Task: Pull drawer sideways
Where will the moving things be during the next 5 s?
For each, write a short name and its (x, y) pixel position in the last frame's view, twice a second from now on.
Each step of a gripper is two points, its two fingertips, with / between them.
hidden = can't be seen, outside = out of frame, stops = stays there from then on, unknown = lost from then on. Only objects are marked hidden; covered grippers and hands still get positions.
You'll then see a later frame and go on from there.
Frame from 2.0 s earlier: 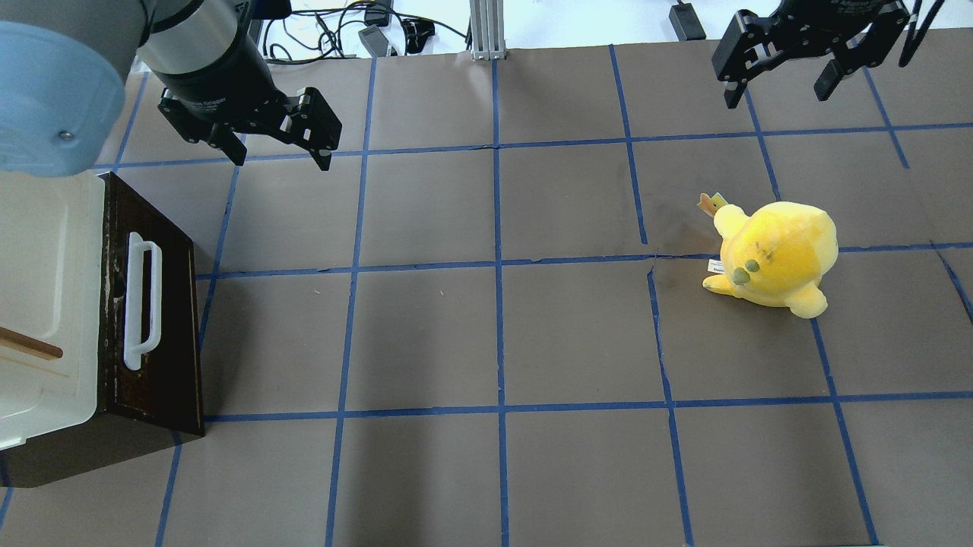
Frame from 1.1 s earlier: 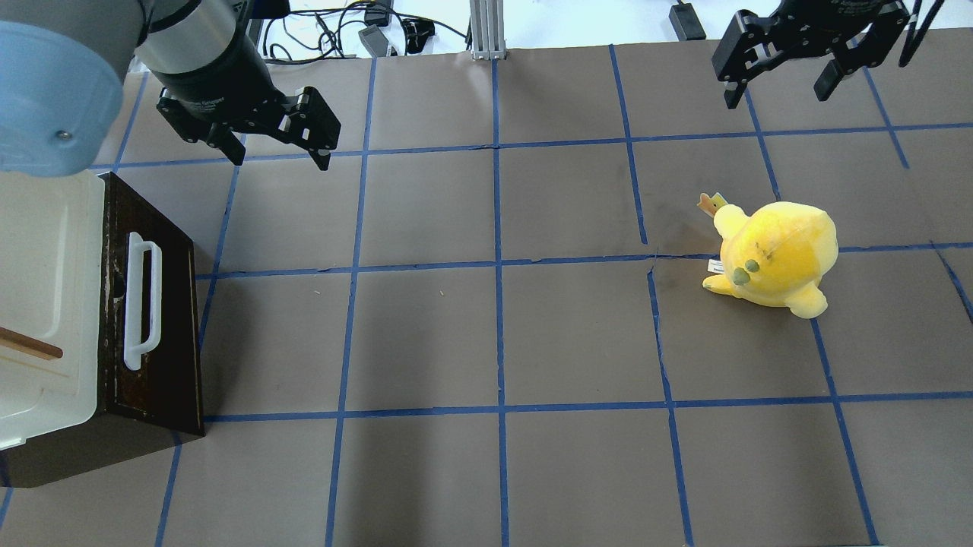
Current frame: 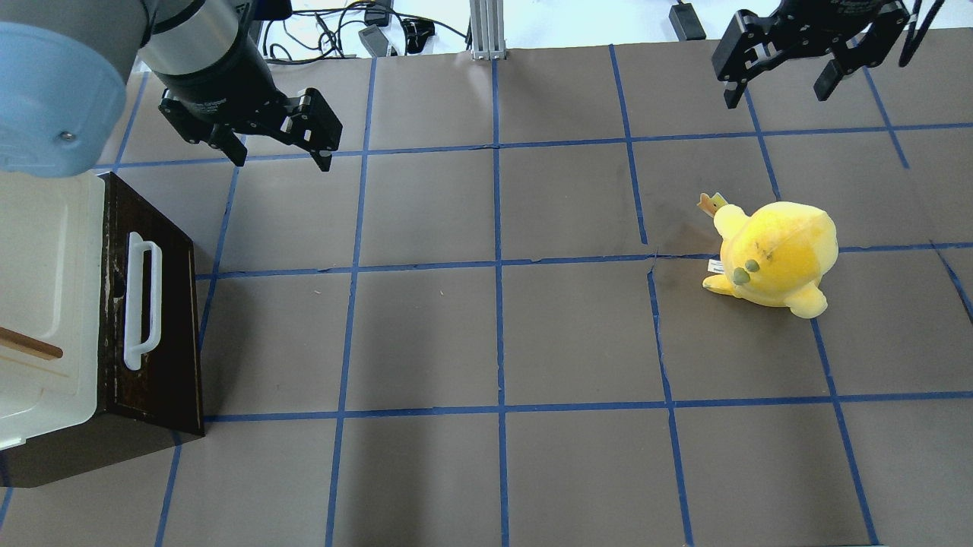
robot's left gripper: (248, 161)/(325, 165) (250, 175)/(325, 180) (215, 258)/(287, 273) (174, 297)/(242, 316) (143, 268)/(201, 299) (145, 261)/(195, 297) (140, 266)/(189, 305) (139, 273)/(179, 306) (143, 281)/(169, 302) (148, 285)/(161, 296) (147, 285)/(160, 295)

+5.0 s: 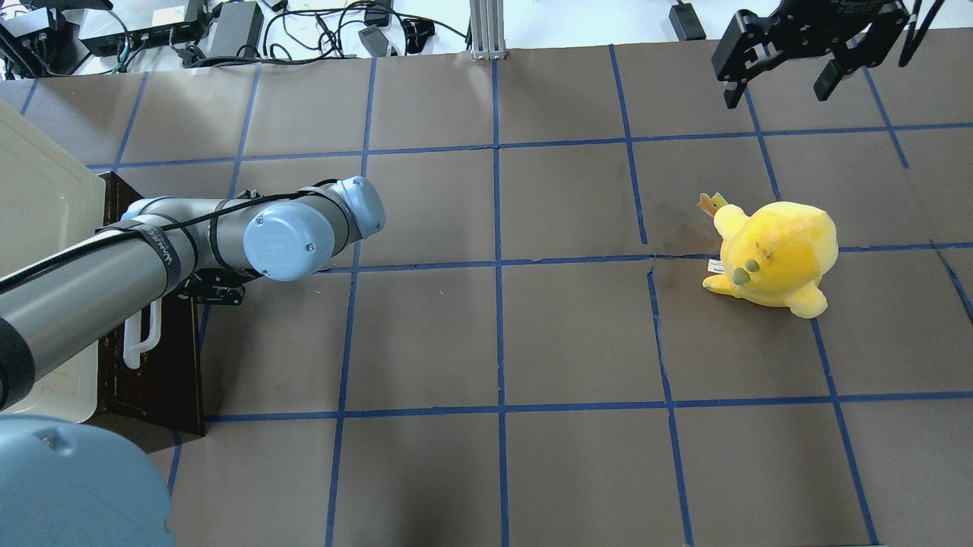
wooden drawer with white handle: (70, 311) (70, 308) (74, 307) (87, 301) (107, 296) (131, 290) (153, 288) (171, 291) (179, 292) stops
robot's left gripper: (147, 284)/(160, 295) (147, 281)/(160, 292) (150, 280)/(163, 291) (160, 275)/(172, 286) (185, 264)/(197, 276) (213, 257)/(223, 269) (238, 249)/(247, 262) (255, 243)/(264, 256) (268, 248)/(269, 250) (270, 224)/(289, 244) (261, 184)/(327, 220)

